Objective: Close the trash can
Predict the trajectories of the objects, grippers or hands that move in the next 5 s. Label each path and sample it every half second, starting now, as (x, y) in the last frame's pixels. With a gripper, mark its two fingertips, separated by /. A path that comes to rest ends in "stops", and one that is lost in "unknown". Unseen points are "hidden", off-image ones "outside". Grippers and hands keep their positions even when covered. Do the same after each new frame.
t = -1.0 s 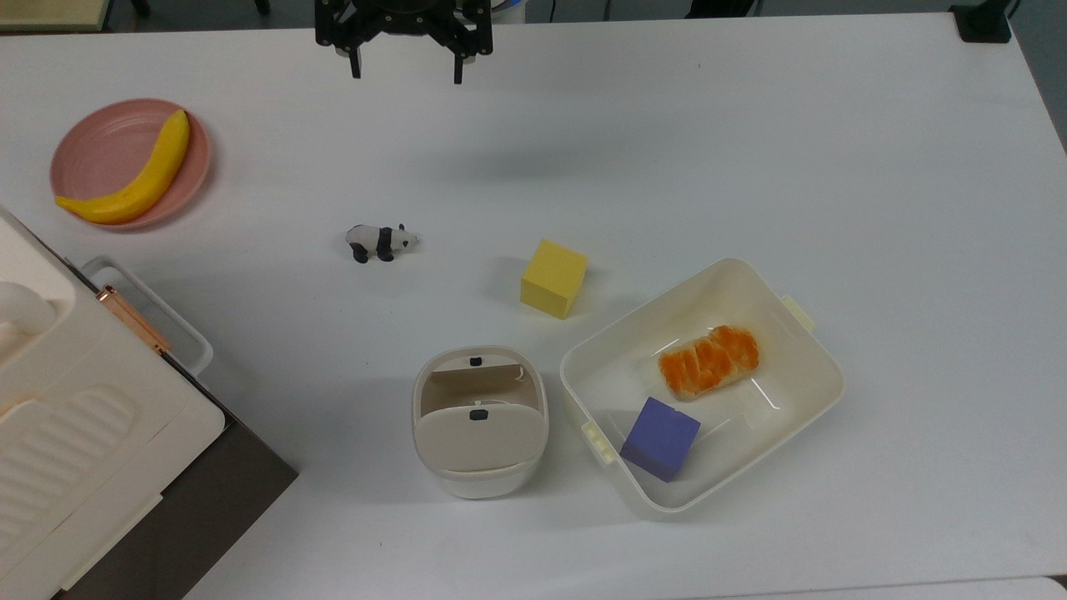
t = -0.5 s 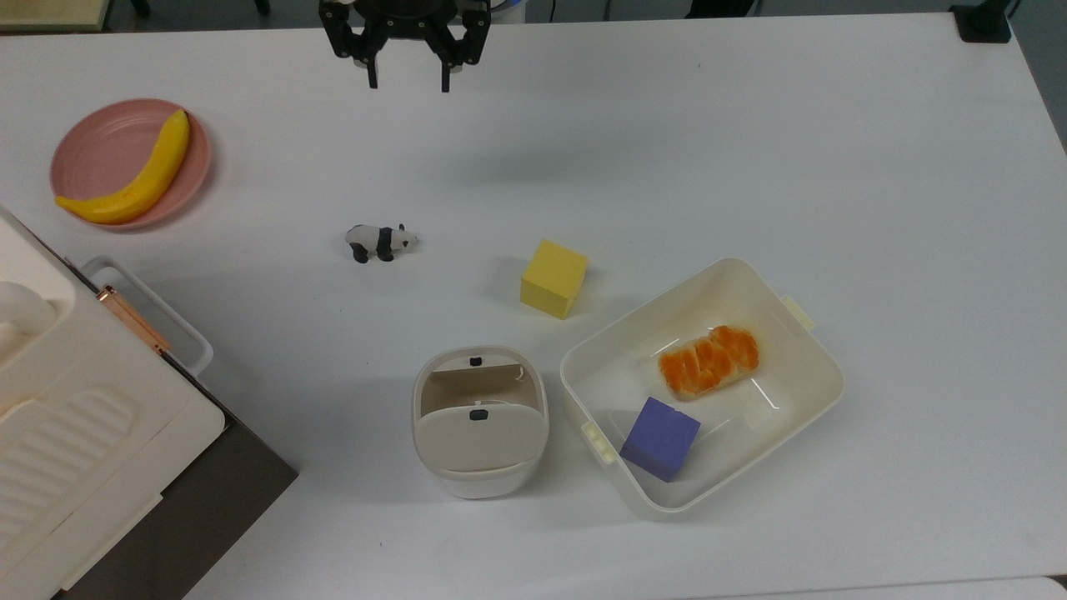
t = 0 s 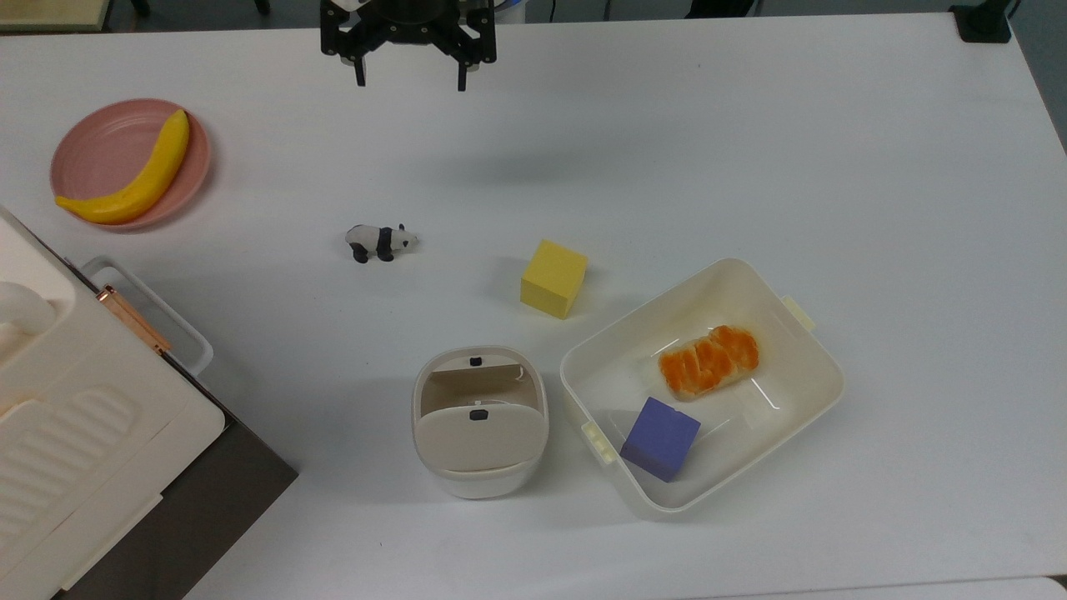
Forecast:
gripper: (369, 82)/(459, 87) (390, 93)/(450, 95) (449, 99)/(450, 99) (452, 172)/(453, 172) (453, 276)/(453, 276) (458, 345)/(459, 345) (460, 414)/(461, 414) (453, 420)/(454, 420) (448, 408)/(449, 407) (450, 381)/(451, 381) (463, 386)/(464, 386)

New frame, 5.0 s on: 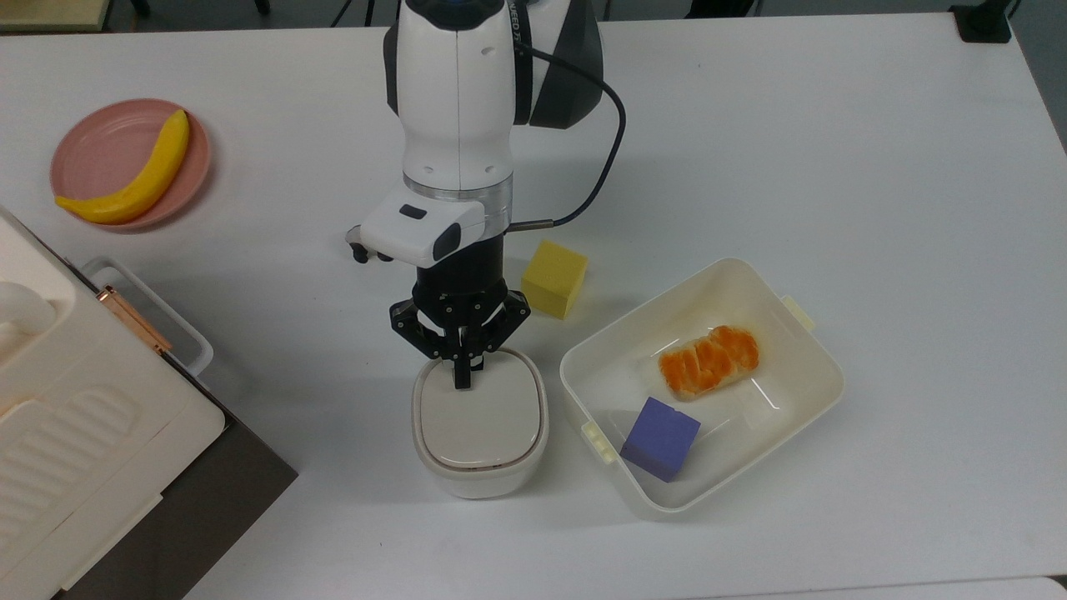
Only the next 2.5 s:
gripper: (464, 386)/(464, 386) (456, 372)/(456, 372) (454, 362)/(455, 362) (438, 237)/(439, 237) (402, 136)/(429, 136) (370, 117)/(461, 117)

